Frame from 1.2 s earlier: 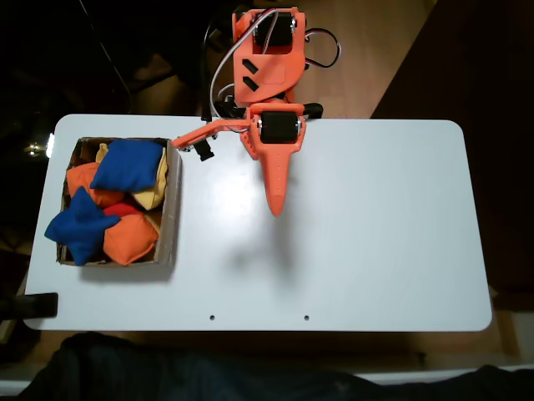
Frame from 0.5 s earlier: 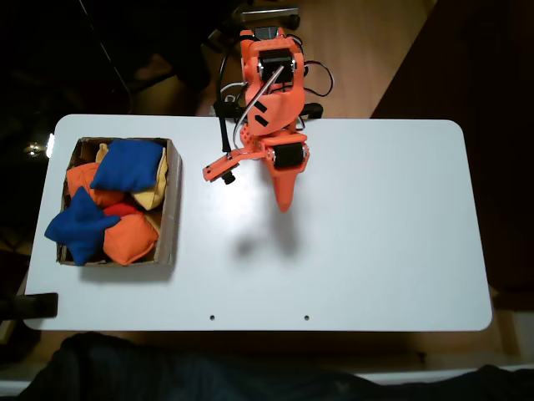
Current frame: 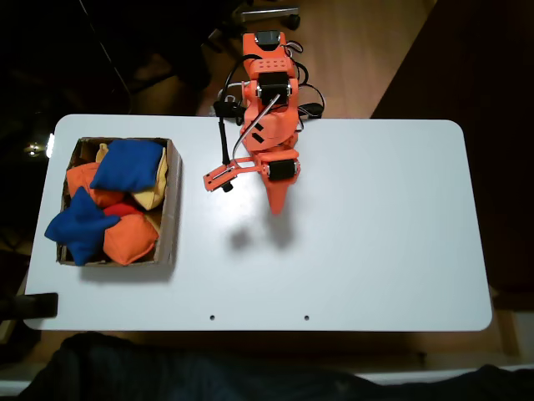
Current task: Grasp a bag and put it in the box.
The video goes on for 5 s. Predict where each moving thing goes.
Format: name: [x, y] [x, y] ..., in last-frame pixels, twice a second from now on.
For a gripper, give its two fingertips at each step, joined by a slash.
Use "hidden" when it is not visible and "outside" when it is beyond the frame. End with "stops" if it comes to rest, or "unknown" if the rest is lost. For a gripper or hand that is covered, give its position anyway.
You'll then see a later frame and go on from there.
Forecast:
gripper: [277, 216]/[277, 216] [273, 216]/[273, 216] [272, 211]/[272, 211] [272, 203]/[272, 203] stops

